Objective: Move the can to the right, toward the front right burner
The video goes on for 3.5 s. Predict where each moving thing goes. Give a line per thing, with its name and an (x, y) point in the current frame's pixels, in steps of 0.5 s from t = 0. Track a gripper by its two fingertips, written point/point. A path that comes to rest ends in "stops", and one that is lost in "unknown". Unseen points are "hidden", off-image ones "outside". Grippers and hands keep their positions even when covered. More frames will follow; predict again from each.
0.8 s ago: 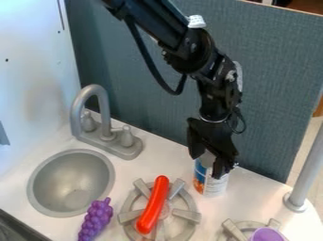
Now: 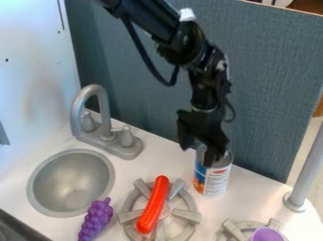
blue and white food can: (212, 170) (212, 170) (212, 170) (219, 173) (229, 178) (242, 185) (250, 191) (251, 193)
black robot gripper: (184, 149)/(207, 167) (171, 140)/(194, 156) (158, 130)/(180, 146) (162, 132)/(185, 148) (179, 144)/(201, 158) (196, 155)/(218, 169) (198, 151)/(222, 166) (200, 156)/(225, 172)

